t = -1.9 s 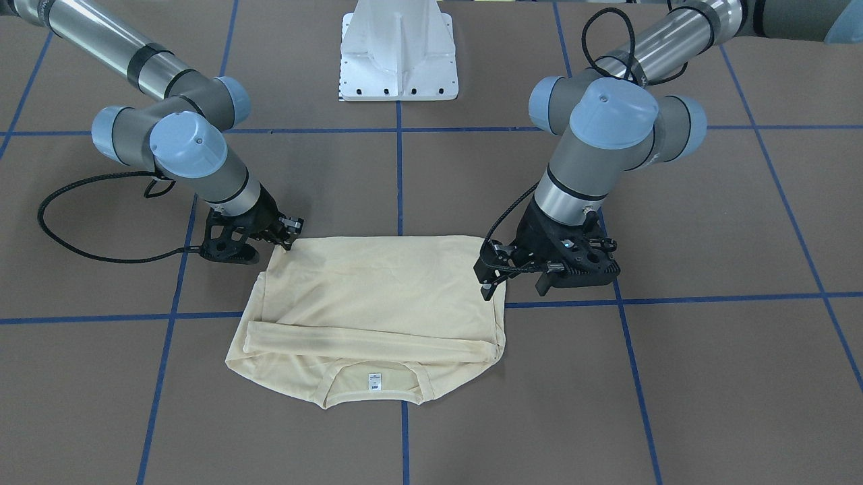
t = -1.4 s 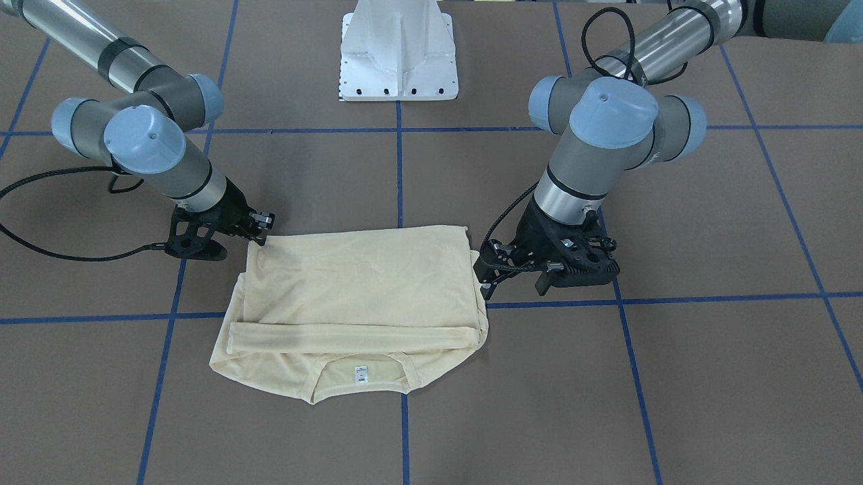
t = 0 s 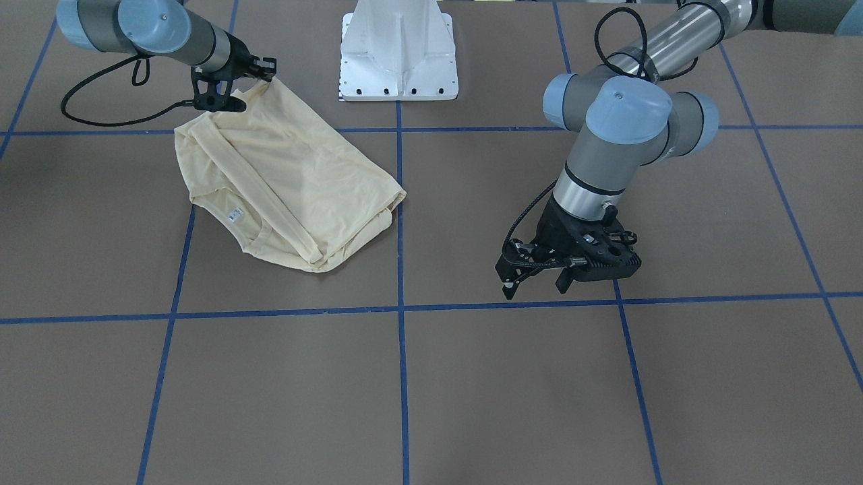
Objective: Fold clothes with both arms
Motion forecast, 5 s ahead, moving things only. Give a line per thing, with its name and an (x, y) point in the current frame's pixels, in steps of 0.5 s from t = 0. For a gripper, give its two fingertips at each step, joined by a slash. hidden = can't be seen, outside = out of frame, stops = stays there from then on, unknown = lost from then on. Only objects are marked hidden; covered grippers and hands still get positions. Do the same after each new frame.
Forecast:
cream T-shirt: (282, 181) (284, 153) stops
robot's left gripper: (557, 290)/(508, 295) (564, 283)/(515, 287) (548, 270)/(499, 272) (477, 201)/(432, 198) (427, 149)/(387, 146) (415, 157)/(378, 154) (404, 161)/(371, 158) (402, 164)/(372, 162) (398, 167)/(371, 166) (392, 169)/(372, 168) (381, 171)/(380, 171)
robot's right gripper: (270, 77)/(268, 77) (282, 53)/(280, 53) (288, 80)/(261, 77) (283, 130)/(243, 130) (259, 172)/(214, 181) (259, 184)/(213, 195) stops

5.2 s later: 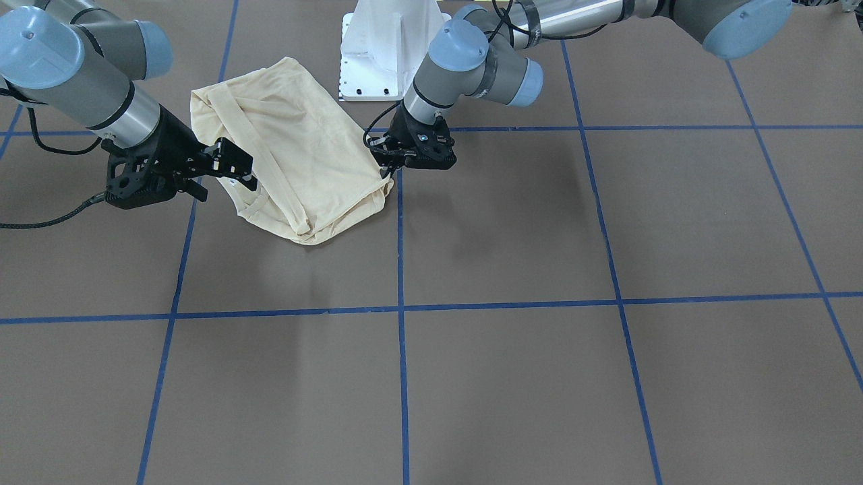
cream T-shirt: (289, 154) (315, 179) (338, 206) (355, 236) (367, 257) (374, 269) (380, 280) stops
robot's left gripper: (384, 178)/(383, 178) (404, 210)/(402, 210) (421, 247)/(420, 248) (435, 296)/(433, 296) (439, 336)/(438, 336) (443, 352)/(442, 352) (464, 349)/(434, 353) (527, 302)/(480, 301) (545, 275)/(498, 273) stops
robot's right gripper: (254, 187)/(209, 197) (251, 188)/(205, 199) (251, 190)/(205, 200) (251, 190)/(205, 199) (250, 189)/(204, 199) (250, 189)/(204, 199) (256, 194)/(209, 205) (299, 204)/(248, 215) (359, 199)/(309, 208) (369, 198)/(323, 204) (371, 183)/(331, 189)

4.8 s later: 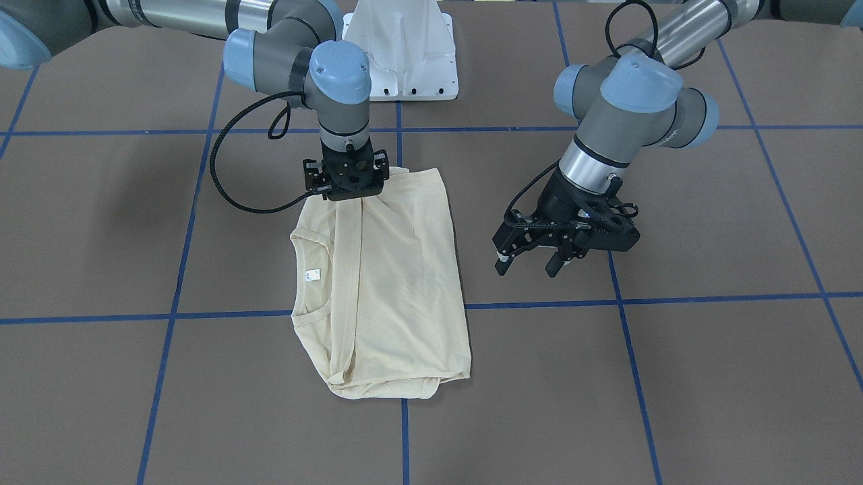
robot's right gripper: (370, 190)/(327, 197) (367, 180)/(329, 186) (357, 181)/(319, 185) (332, 184)/(294, 188) (326, 181)/(287, 187) (349, 181)/(311, 191) (352, 188)/(328, 198) (344, 194)/(328, 201) (343, 194)/(332, 198) (334, 195)/(334, 195) (313, 190)/(313, 190)

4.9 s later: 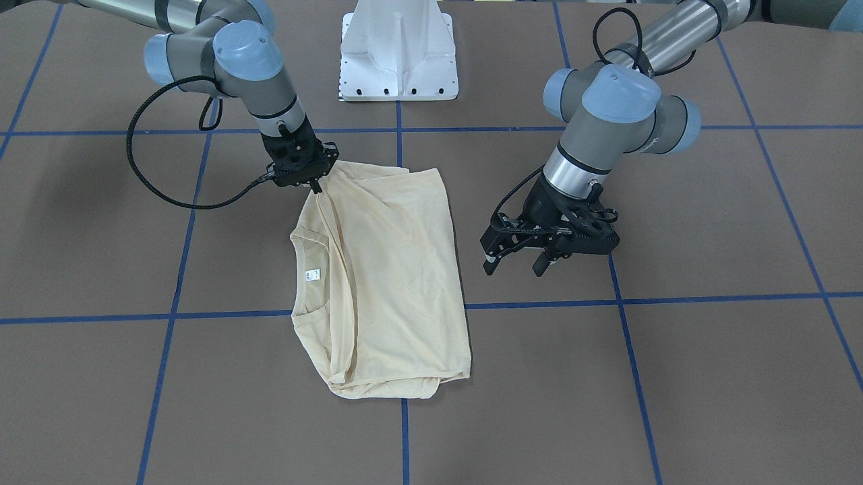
robot's left gripper: (533, 274)/(488, 272) (532, 274)/(487, 272) (531, 273)/(485, 271) (530, 274)/(485, 272) (530, 276)/(484, 273) (529, 277)/(484, 275) (527, 279)/(482, 276) (528, 280)/(483, 276) (525, 279)/(480, 275) (515, 270)/(471, 266) (501, 258)/(457, 252)
robot's right gripper: (319, 191)/(318, 191) (307, 186)/(307, 186) (323, 183)/(297, 191) (338, 215)/(292, 228) (324, 262)/(275, 275) (341, 287)/(293, 301) (331, 296)/(283, 310) (308, 307)/(258, 322) (283, 313)/(232, 330) (299, 294)/(247, 313) (319, 298)/(268, 315)

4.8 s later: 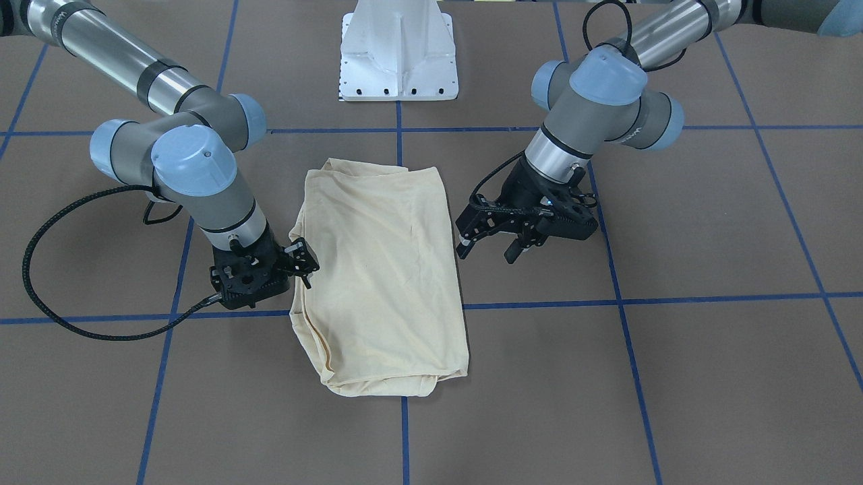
robot's left gripper: (505, 261)/(460, 256) (500, 254)/(455, 247) (495, 251)/(449, 242) (494, 249)/(448, 240) (496, 249)/(450, 240) (471, 209)/(428, 199) (446, 160)/(409, 155) (448, 159)/(412, 159) (454, 167)/(419, 171) (445, 166)/(414, 169) (440, 169)/(412, 172)
robot's right gripper: (307, 287)/(256, 305) (341, 323)/(290, 340) (338, 348)/(287, 364) (309, 362)/(257, 377) (294, 368)/(240, 385) (291, 327)/(238, 342) (270, 271)/(220, 279) (262, 235)/(214, 244) (263, 219)/(217, 228) stops

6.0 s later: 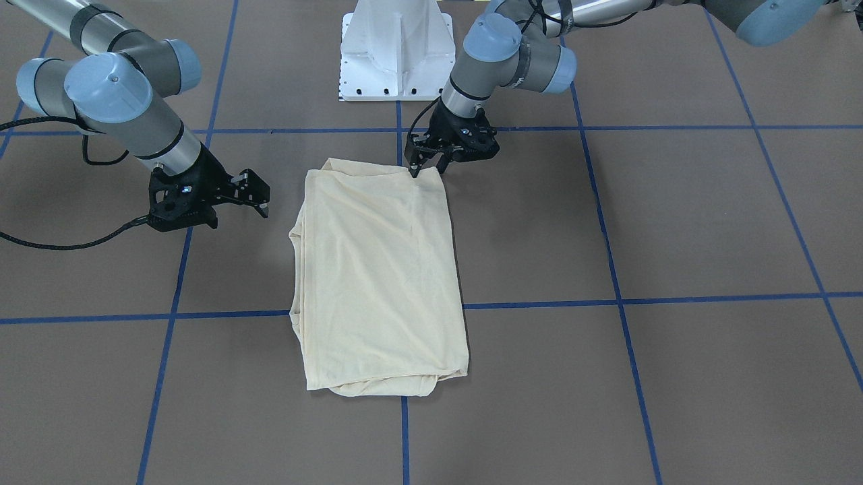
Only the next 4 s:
robot's left gripper: (437, 172)/(412, 176) (434, 173)/(412, 176) (422, 174)/(419, 175) (425, 176)/(419, 177) (434, 178)/(415, 180) (435, 179)/(416, 181) (434, 179)/(415, 182) (427, 182)/(408, 185) (419, 184)/(414, 185)

